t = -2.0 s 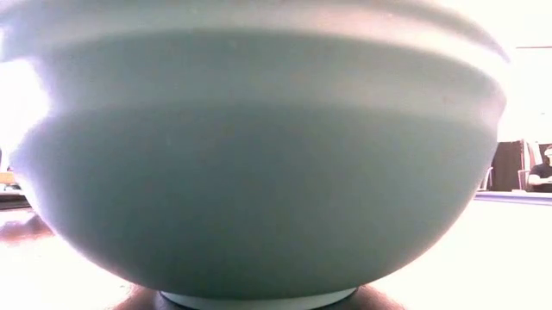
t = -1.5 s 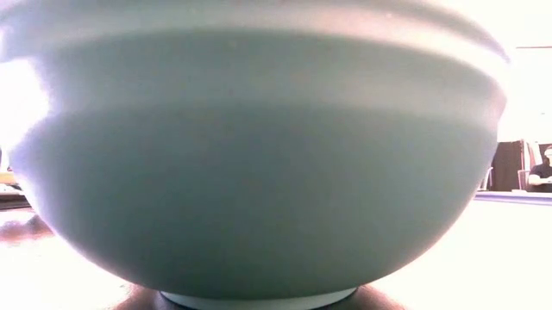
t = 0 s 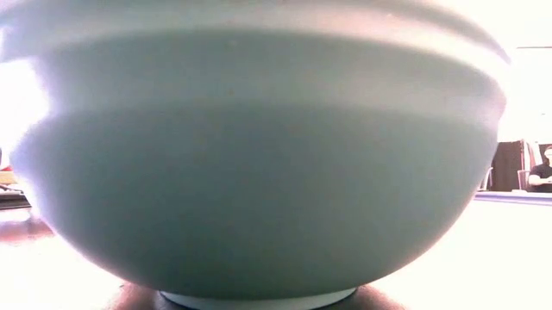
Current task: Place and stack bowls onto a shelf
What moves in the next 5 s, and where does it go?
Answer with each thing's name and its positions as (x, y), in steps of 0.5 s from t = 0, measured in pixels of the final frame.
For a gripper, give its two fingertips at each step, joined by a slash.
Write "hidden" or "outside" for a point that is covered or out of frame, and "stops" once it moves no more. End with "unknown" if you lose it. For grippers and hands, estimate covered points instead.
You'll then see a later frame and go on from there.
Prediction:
dark green ribbed bowl: (254, 142) (254, 142) (254, 142) (254, 142) (309, 138) (326, 40) (296, 17) (236, 44) (202, 68) (206, 74) (199, 91)
left gripper: outside outside outside outside outside (121, 18)/(166, 13) (118, 17)/(163, 11) (114, 15)/(158, 8) stops
right gripper: outside outside outside (466, 90)/(513, 97) outside outside outside outside (242, 73)/(250, 77) (244, 80)/(253, 85) (237, 77)/(252, 83)

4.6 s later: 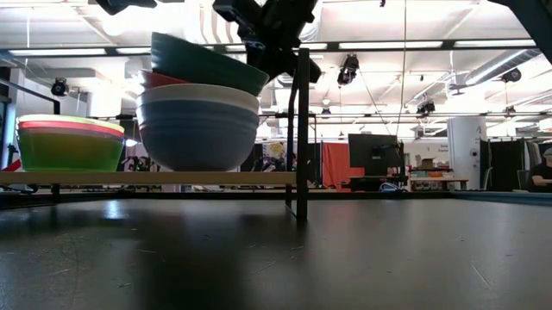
dark green ribbed bowl: (206, 75) (197, 96) (199, 96) stops
left gripper: (111, 14)/(155, 6) (111, 14)/(155, 6) (110, 13)/(150, 1) (100, 30)/(139, 9) (112, 19)/(144, 3) (102, 14)/(134, 1) (89, 8)/(116, 0) stops
right gripper: (245, 81)/(254, 86) (235, 76)/(252, 82) (233, 28)/(243, 43) (270, 48)/(277, 56) (304, 41)/(310, 49) (314, 29)/(317, 40) (335, 9)/(334, 21) (360, 12)/(358, 22) (384, 21)/(385, 28) (403, 26)/(404, 31) (398, 48)/(399, 52)

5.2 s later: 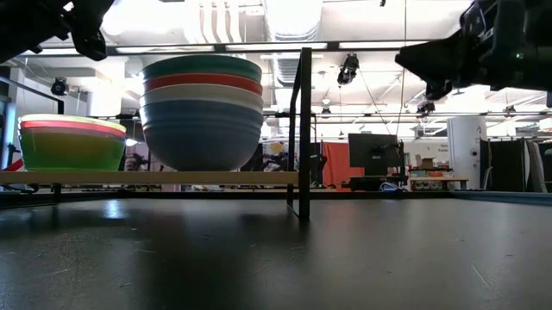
dark green ribbed bowl: (202, 96) (202, 96) (202, 96) (202, 96) (202, 96) (202, 96) (203, 96) (208, 96) (214, 96) stops
red ribbed bowl: (202, 111) (202, 111) (202, 111) (202, 111) (202, 111) (202, 111) (203, 111) (208, 111) (215, 111) stops
white ribbed bowl: (202, 121) (202, 121) (202, 121) (202, 121) (202, 121) (202, 121) (203, 121) (208, 121) (215, 121) stops
blue ribbed bowl: (202, 134) (202, 134) (202, 134) (202, 134) (202, 134) (202, 134) (203, 134) (208, 134) (215, 134) stops
wooden shelf with black frame: (145, 172) (145, 172) (145, 172) (145, 172) (145, 172) (145, 172) (146, 172) (152, 172) (157, 172) stops
left gripper: (88, 9)/(114, 0) (88, 9)/(114, 0) (88, 9)/(114, 0) (92, 7)/(116, 1) (112, 2)/(127, 11) (121, 6)/(132, 21) (131, 43)/(139, 45) (128, 60)/(136, 73) (116, 51)/(127, 88) stops
right gripper: (396, 57)/(397, 61) (404, 49)/(405, 53) (429, 23)/(432, 27) (462, 1)/(467, 4) (455, 4)/(456, 11) (456, 13)/(457, 19) (456, 21)/(458, 25) (454, 26)/(455, 29) stops

